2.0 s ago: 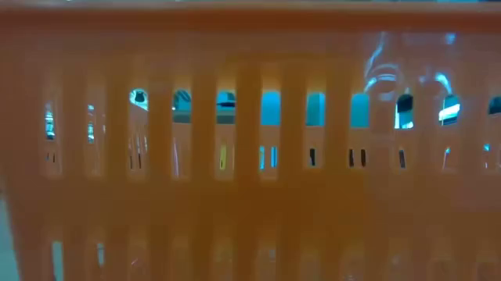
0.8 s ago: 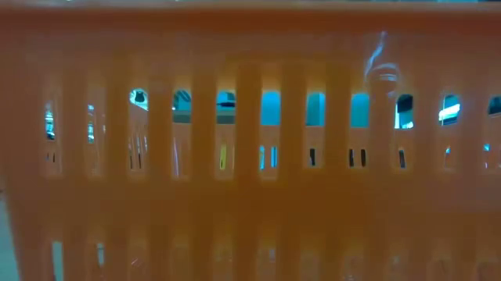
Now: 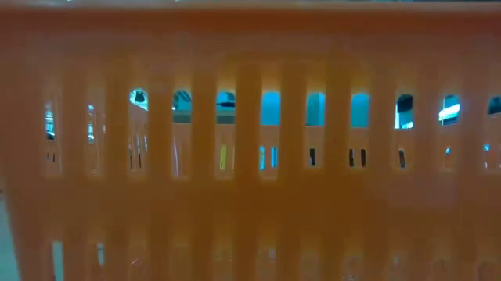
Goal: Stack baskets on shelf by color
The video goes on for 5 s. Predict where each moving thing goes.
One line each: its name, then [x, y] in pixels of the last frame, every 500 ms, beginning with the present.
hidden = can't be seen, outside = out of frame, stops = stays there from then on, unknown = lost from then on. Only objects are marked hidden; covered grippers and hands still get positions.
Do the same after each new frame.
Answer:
black slotted basket: [357, 165] [357, 165] [357, 165] [357, 165] [357, 165] [357, 165] [357, 165] [363, 147] hidden hidden hidden

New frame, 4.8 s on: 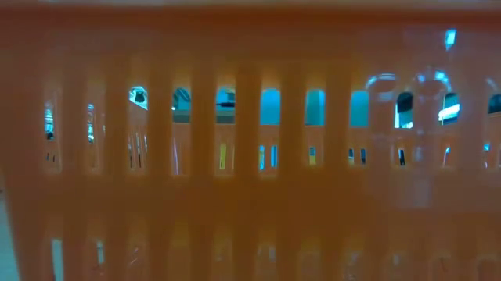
black slotted basket: hidden hidden hidden hidden [224, 86] [223, 85] [222, 84] [220, 89] [218, 94] stops

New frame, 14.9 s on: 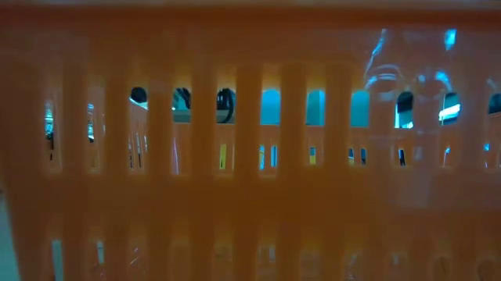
orange slotted basket: [77, 164] [77, 164] hidden hidden hidden [153, 91] [160, 94] stops

